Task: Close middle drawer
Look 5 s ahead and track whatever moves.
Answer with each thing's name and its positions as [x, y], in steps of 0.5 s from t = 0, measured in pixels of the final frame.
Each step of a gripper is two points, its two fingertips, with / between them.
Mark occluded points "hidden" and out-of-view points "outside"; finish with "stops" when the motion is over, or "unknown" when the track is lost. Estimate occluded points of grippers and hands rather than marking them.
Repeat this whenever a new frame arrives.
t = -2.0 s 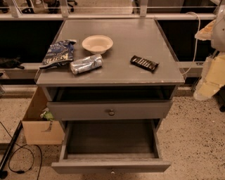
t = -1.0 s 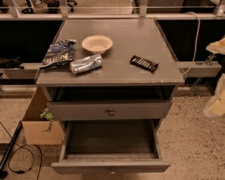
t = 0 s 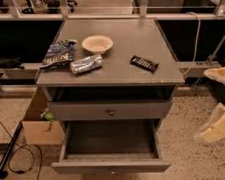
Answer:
robot gripper: [205, 72]/[197, 138] [178, 98]/[167, 155] [166, 116]/[156, 161] [173, 131]/[170, 148] [169, 141]/[168, 148] [159, 147]/[158, 153] [149, 153]/[149, 159] [143, 157]/[143, 162] [142, 158]/[142, 163] [141, 160]/[141, 165] [142, 162]/[141, 167]

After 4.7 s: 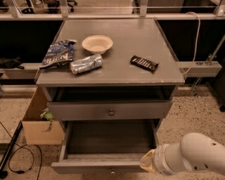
gray wooden drawer: [111, 148] [111, 148] [111, 148] [111, 148] [111, 148] [111, 148] [111, 148] [111, 148] [111, 145] [111, 140] [111, 134]
robot gripper: [141, 160]/[141, 165] [142, 163]/[141, 168] [143, 167]/[143, 172] [145, 172]/[144, 176] [141, 174]/[140, 178] [134, 175]/[134, 179] [133, 175]/[133, 179] [133, 175]/[133, 179] [134, 168]/[135, 179] [135, 157]/[137, 173] [134, 148]/[135, 156]

